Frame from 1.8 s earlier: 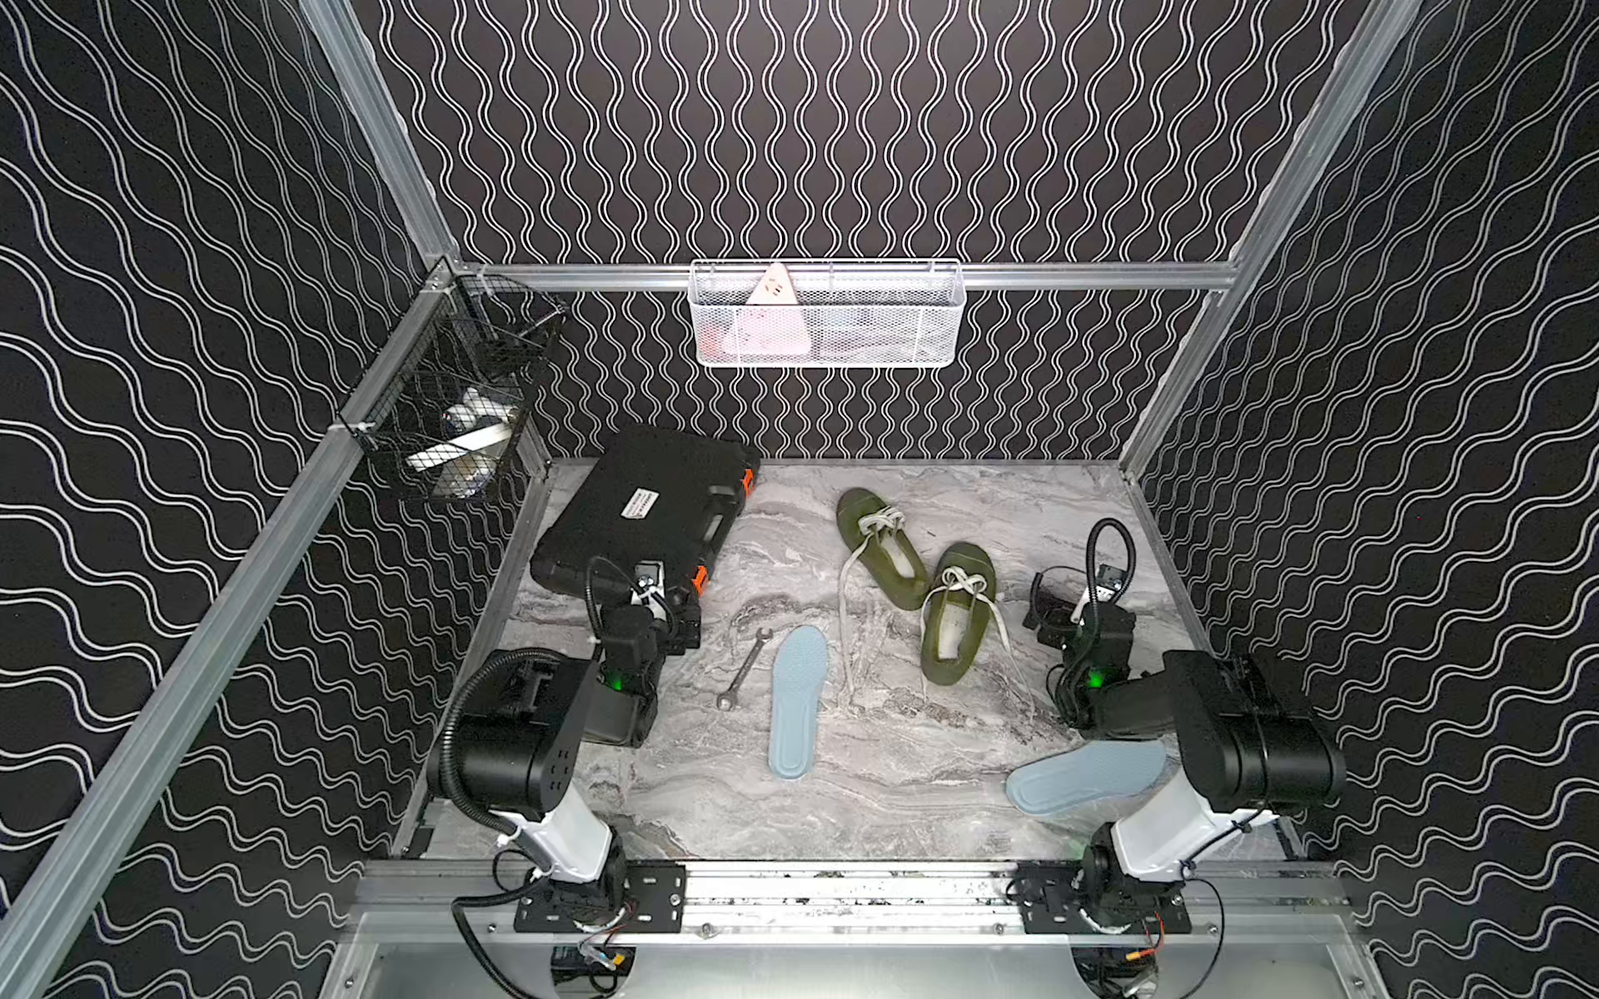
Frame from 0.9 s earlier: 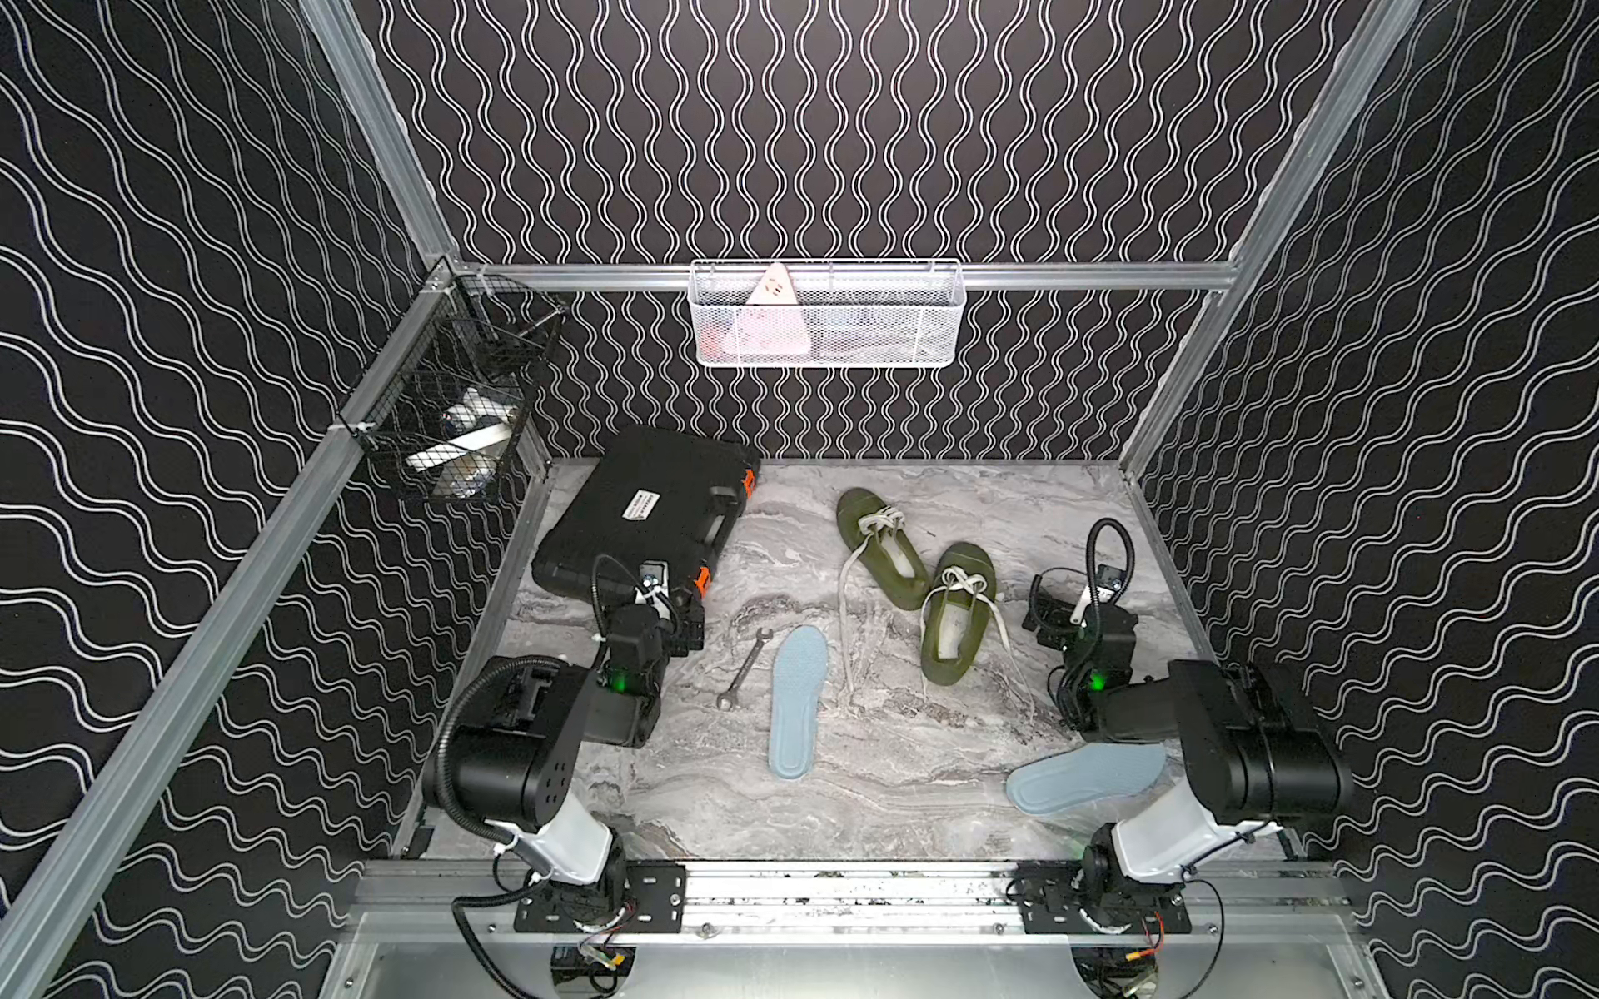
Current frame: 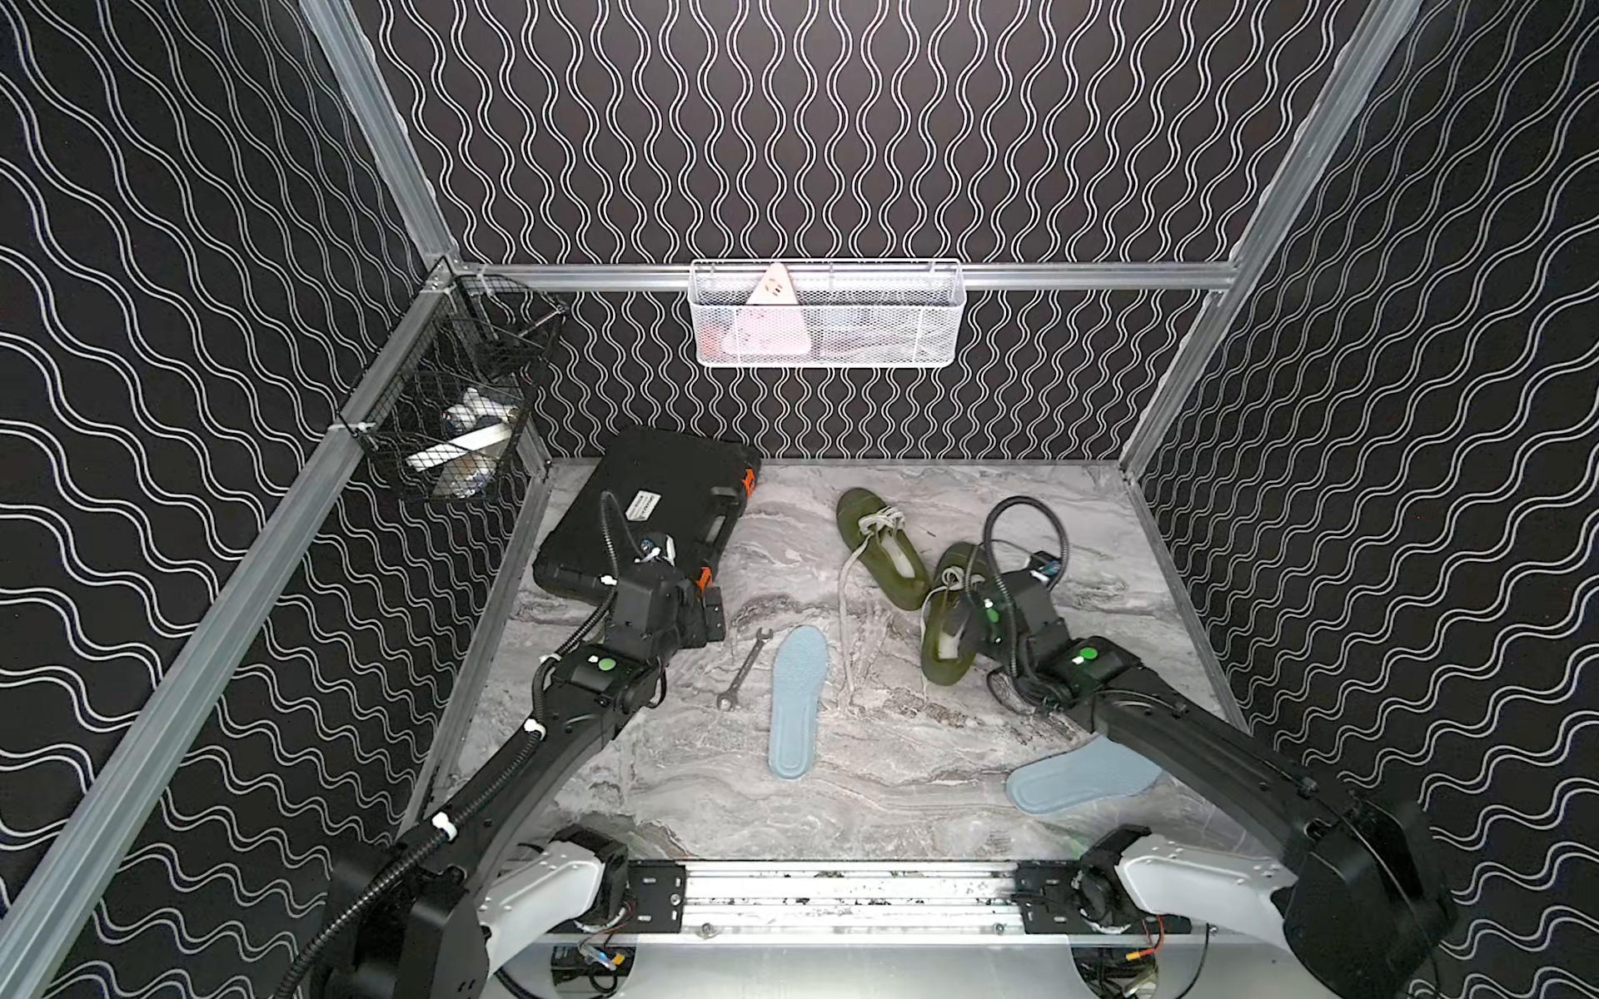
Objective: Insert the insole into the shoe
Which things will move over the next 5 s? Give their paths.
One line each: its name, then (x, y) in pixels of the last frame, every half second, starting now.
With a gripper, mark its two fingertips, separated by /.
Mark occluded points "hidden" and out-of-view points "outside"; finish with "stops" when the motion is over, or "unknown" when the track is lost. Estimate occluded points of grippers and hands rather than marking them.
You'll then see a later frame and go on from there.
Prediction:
light blue insole: (797, 699) (797, 699) (796, 699) (795, 699) (795, 699) (792, 699) (826, 672) (869, 637) (855, 637) stops
robot's left gripper: (652, 601)/(716, 596) (682, 654)/(740, 641) (700, 668)/(750, 651) (709, 672)/(754, 653) (712, 668)/(756, 650) (717, 666)/(756, 649) (734, 648)/(767, 628) (795, 624)/(822, 610) (824, 601)/(848, 590) (815, 608)/(842, 595) (837, 597)/(837, 596)
robot's right gripper: (953, 604)/(1011, 631) (842, 667)/(887, 679) (814, 684)/(841, 692) (790, 679)/(819, 689) (798, 707)/(823, 715) (800, 714)/(802, 715) (830, 690)/(831, 690) (885, 651)/(886, 651) (864, 647)/(865, 648) stops

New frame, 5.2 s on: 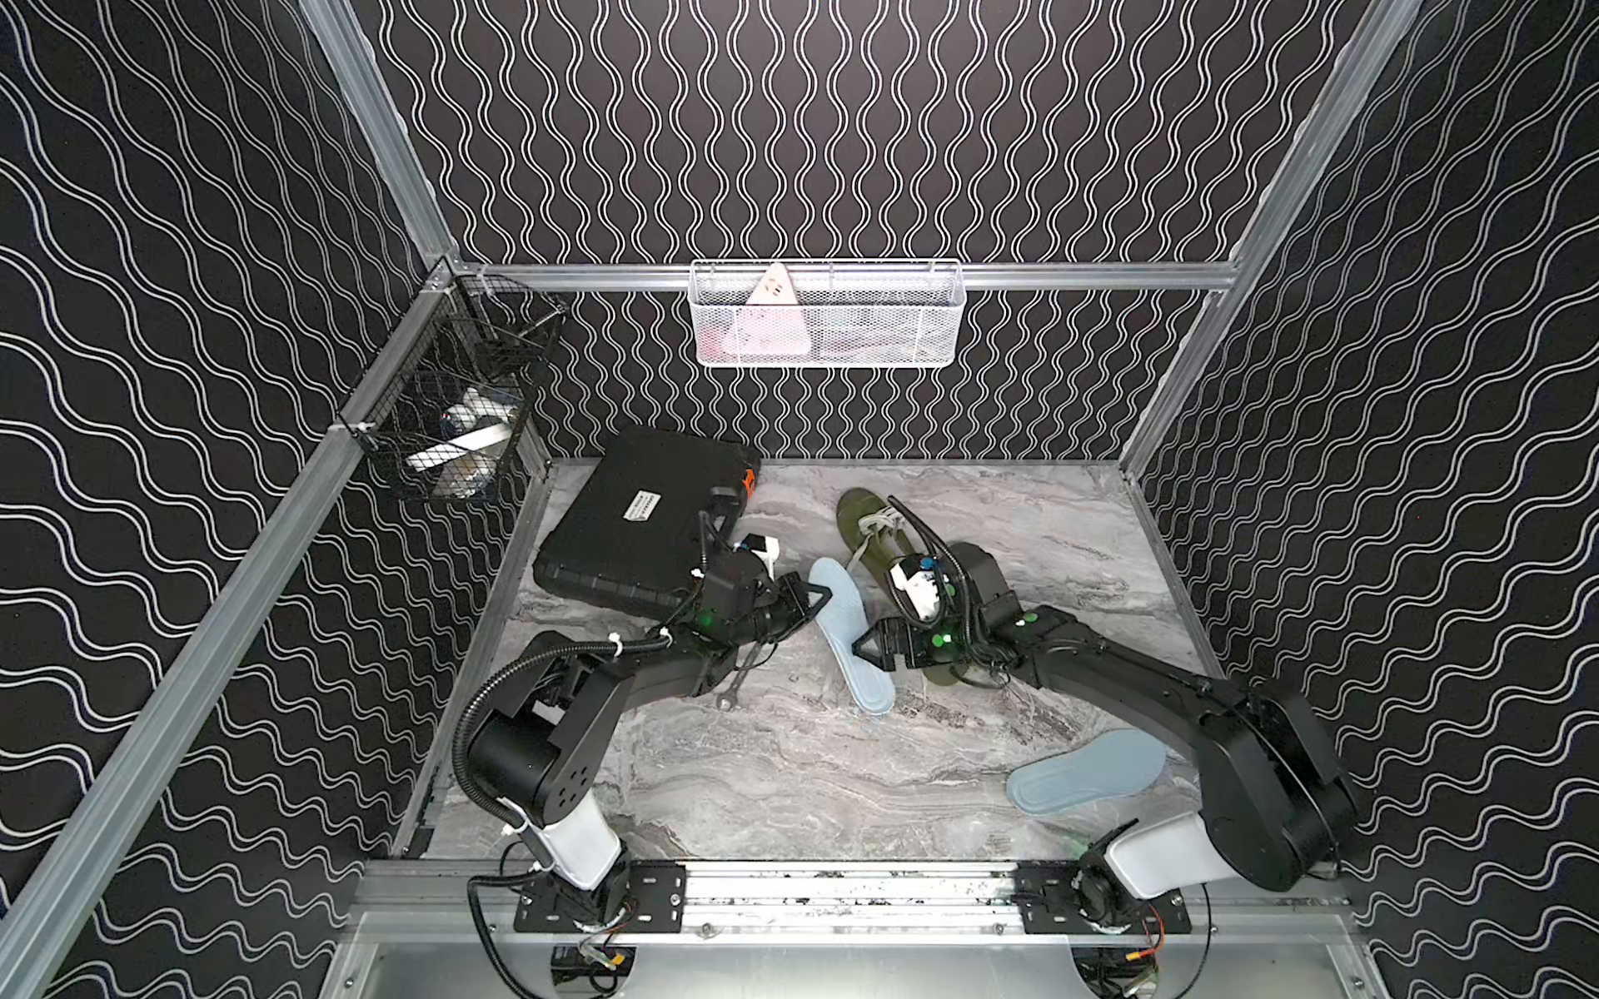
light blue insole: (849, 634) (844, 629) (847, 632) (849, 632) (892, 614) (941, 599) (989, 584) stops
robot's left gripper: (828, 594)/(829, 593) (822, 590)/(823, 589) (821, 596)/(821, 595) (817, 605)/(827, 590) (815, 568)/(835, 555) (843, 552)/(867, 551) (861, 541)/(879, 542) (869, 538)/(885, 539) (864, 531)/(880, 532) (868, 522)/(869, 522) (882, 533)/(898, 541)
robot's right gripper: (854, 650)/(897, 644) (822, 648)/(870, 628) (815, 633)/(853, 617) (824, 630)/(844, 622) (873, 610)/(893, 606) (955, 586)/(977, 587) (970, 584)/(991, 586) stops

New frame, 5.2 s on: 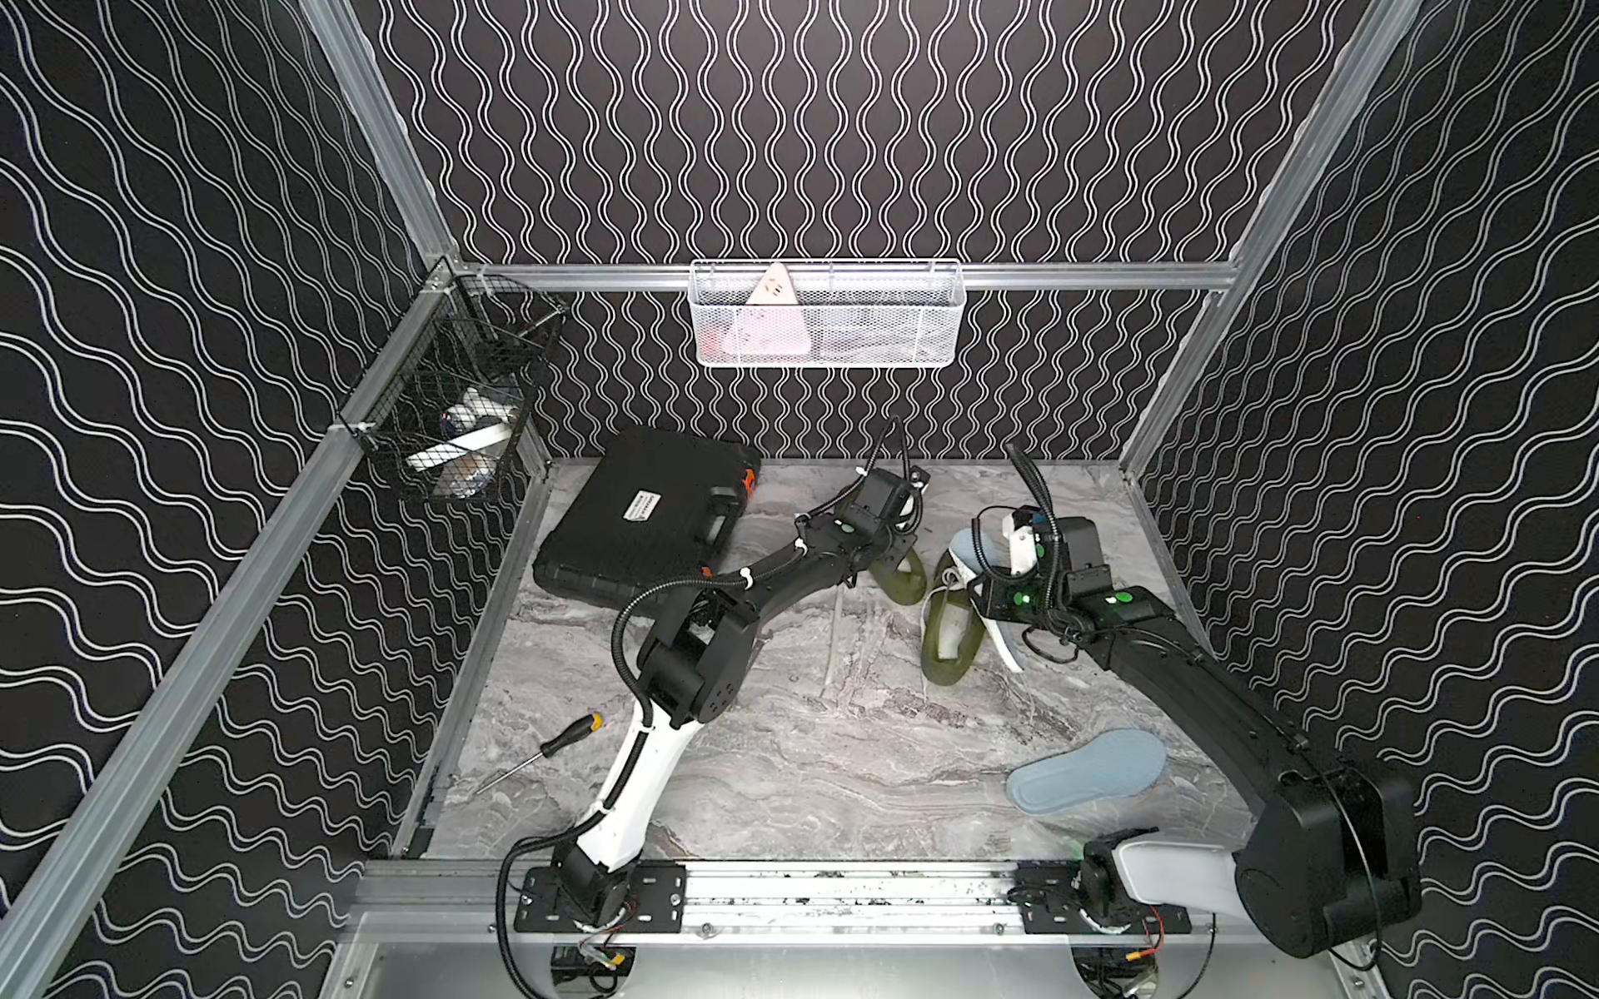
olive green shoe with white laces: (879, 544) (880, 543) (881, 543) (882, 539) (882, 531) (882, 529) (882, 529) (877, 534) (866, 578) (856, 621) (853, 627)
robot's left gripper: (885, 522)/(902, 534) (879, 525)/(897, 541) (876, 521)/(894, 539) (879, 519)/(893, 537) (885, 521)/(885, 522) (871, 529)/(872, 530) (895, 551)/(916, 569) (898, 564)/(899, 565) (857, 589)/(858, 590) (854, 653)/(854, 654) (831, 604)/(843, 615)

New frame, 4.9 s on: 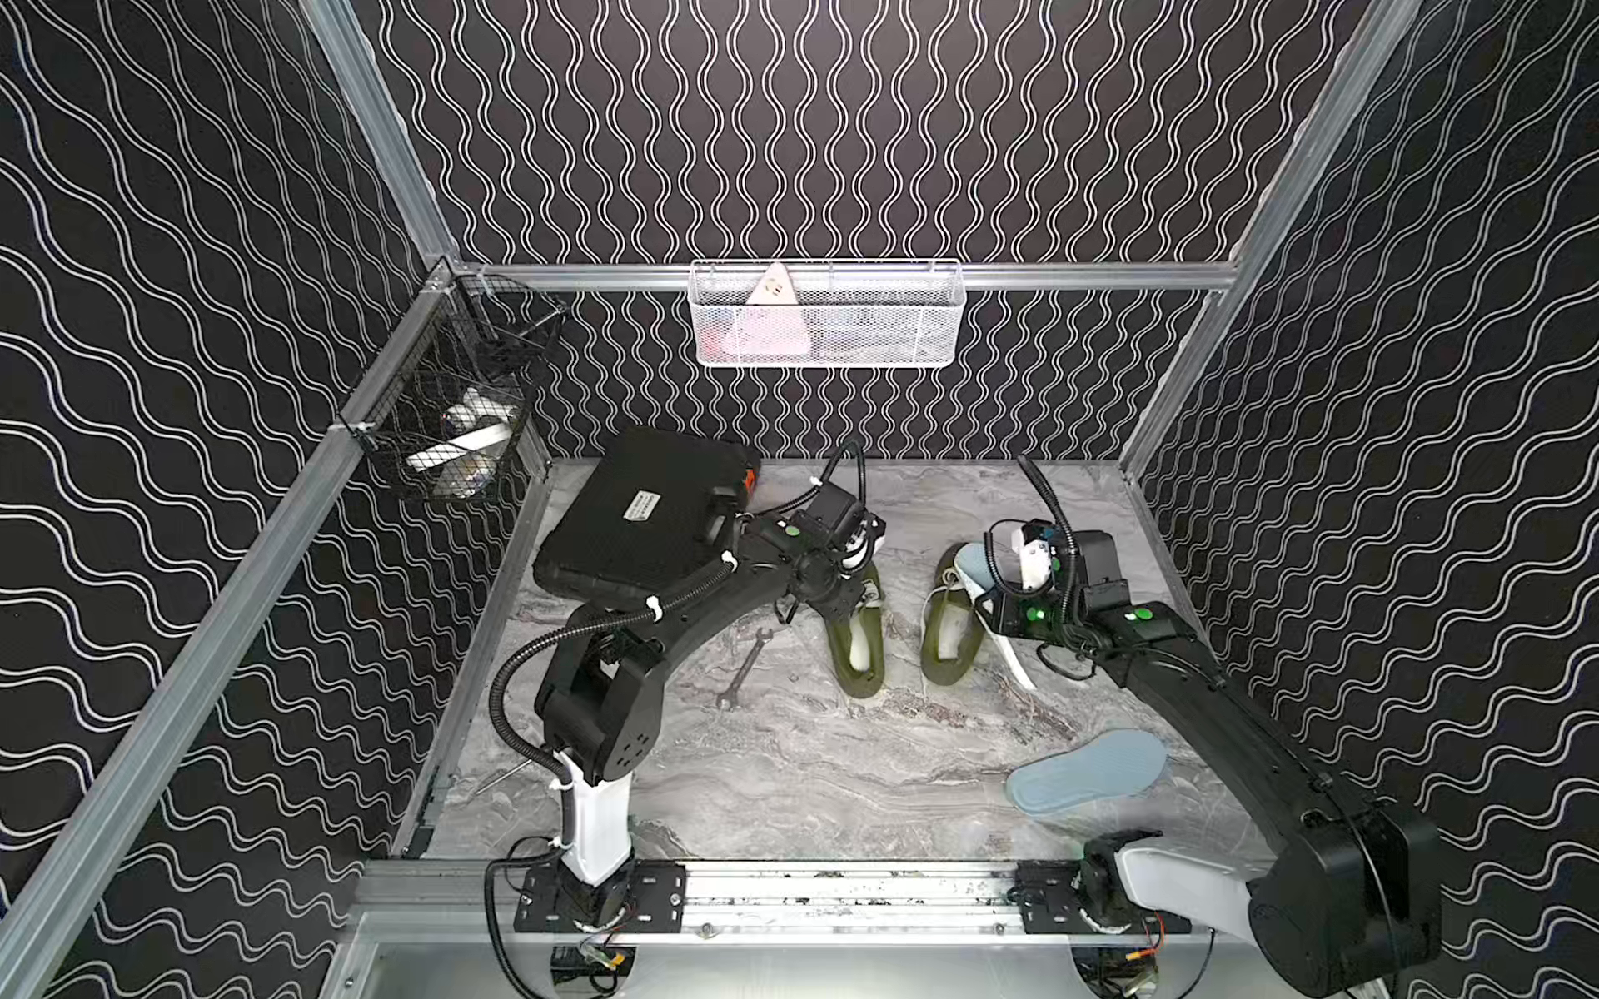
light blue insole: (997, 609) (996, 608) (994, 606) (992, 604) (992, 604) (995, 607) (996, 618) (975, 635) (941, 654) (922, 656) (915, 651)
robot's left gripper: (837, 597)/(848, 606) (825, 601)/(842, 626) (847, 594)/(861, 630) (847, 589)/(857, 625) (859, 575)/(871, 609) (868, 575)/(868, 576) (857, 594)/(858, 595) (853, 609)/(855, 609) stops
robot's right gripper: (977, 603)/(995, 605) (973, 604)/(992, 606) (973, 600)/(991, 602) (973, 597)/(992, 599) (974, 598)/(993, 600) (976, 595)/(995, 598) (979, 607)/(998, 608) (942, 637)/(961, 631) (920, 661)/(937, 650) (905, 675)/(919, 662) (912, 669)/(924, 656)

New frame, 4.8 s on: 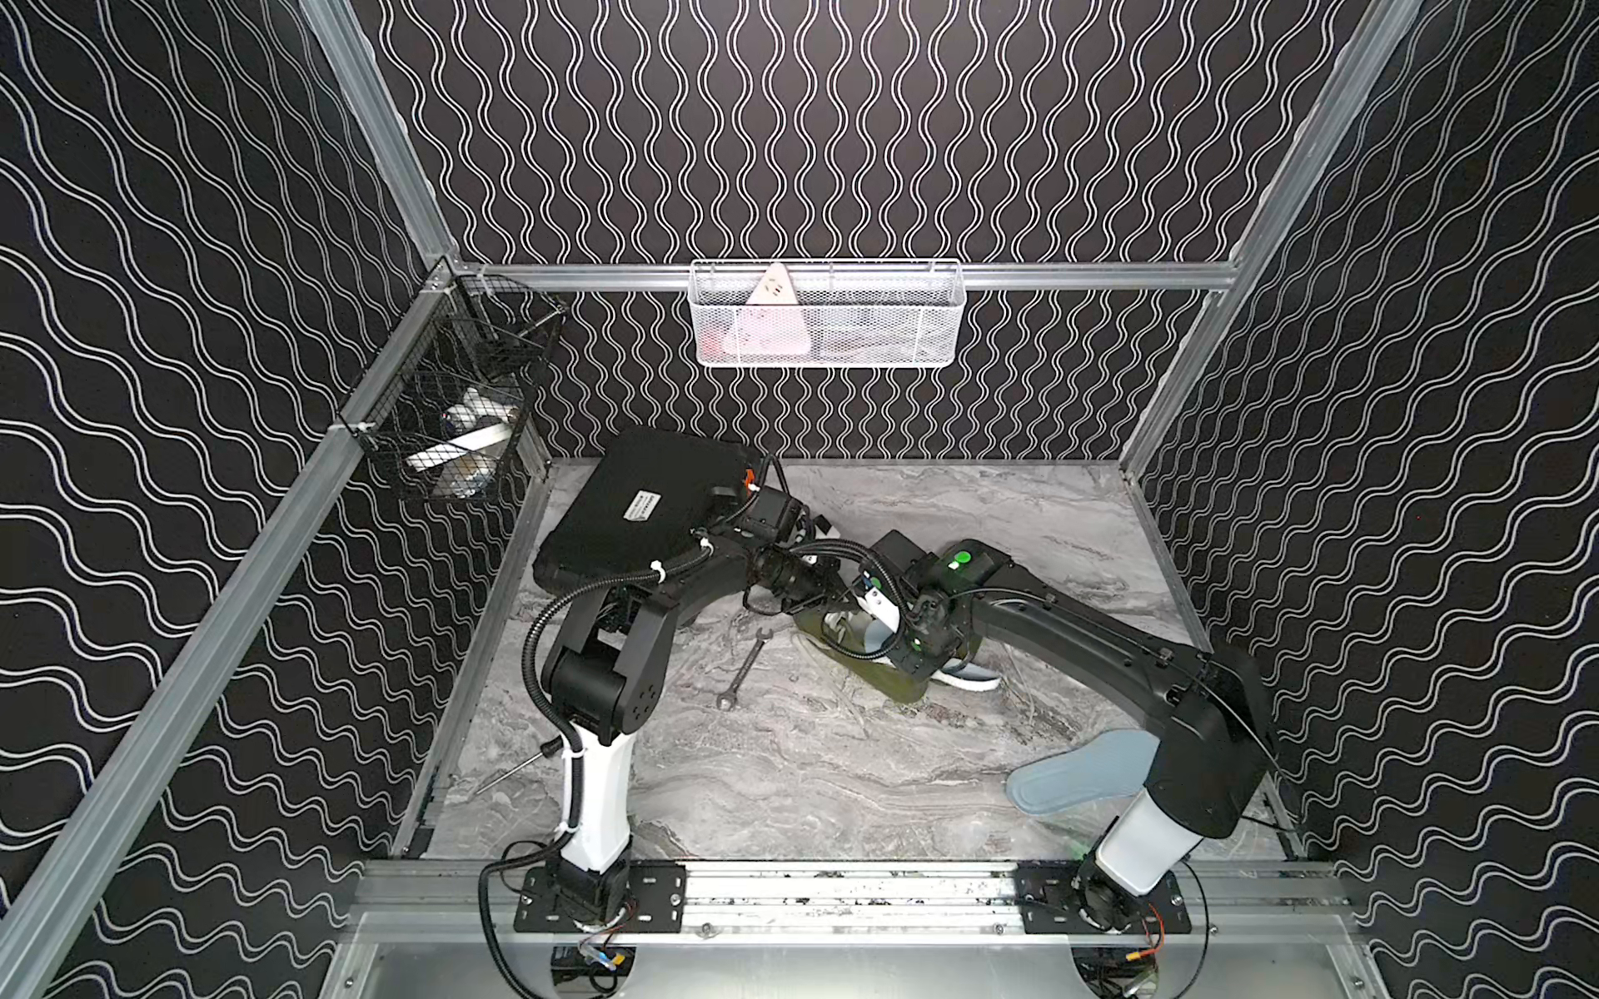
robot's right gripper: (909, 666)/(922, 653) (908, 661)/(918, 649) (910, 660)/(919, 649) (899, 661)/(908, 652) (892, 664)/(901, 659) (874, 660)/(882, 655) (875, 666)/(883, 660) (878, 666)/(884, 659) (861, 662)/(884, 636) (882, 672)/(926, 636) (897, 694)/(935, 667)

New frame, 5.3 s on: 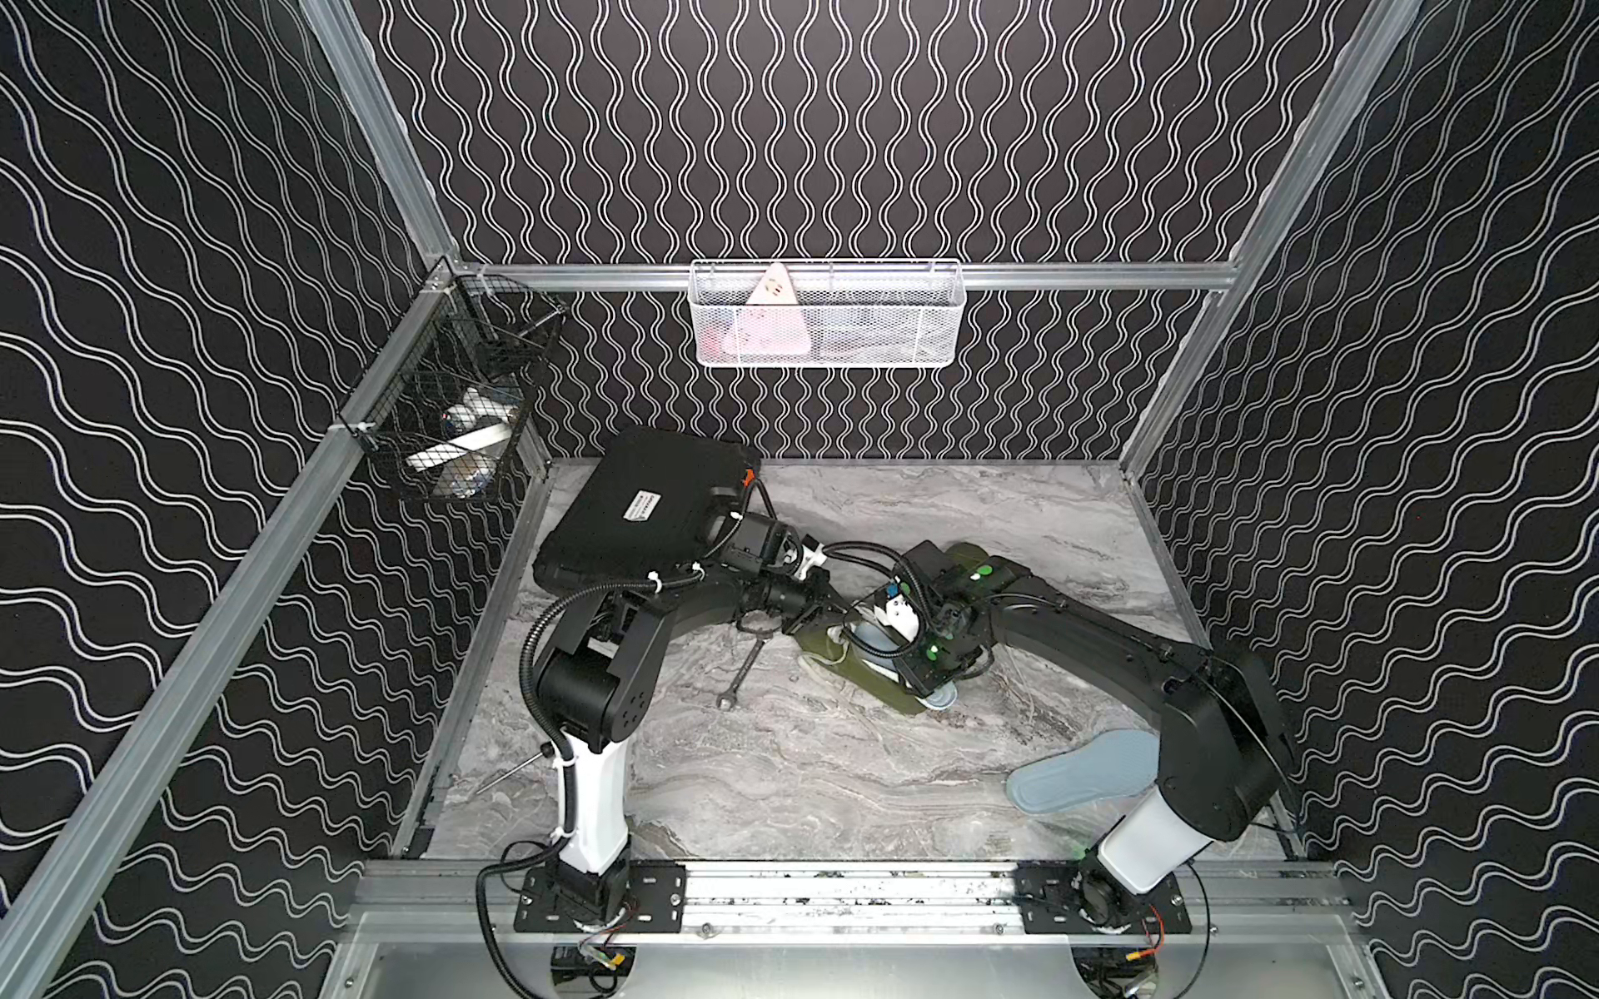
robot's right gripper: (904, 690)/(927, 673) (909, 686)/(918, 679) (907, 677)/(909, 675) (895, 668)/(897, 666) (881, 659)/(892, 648) (888, 685)/(926, 653) (889, 673)/(913, 653) (897, 670)/(904, 664) (878, 672)/(915, 642) (887, 642)/(928, 637) (901, 659)/(928, 667)

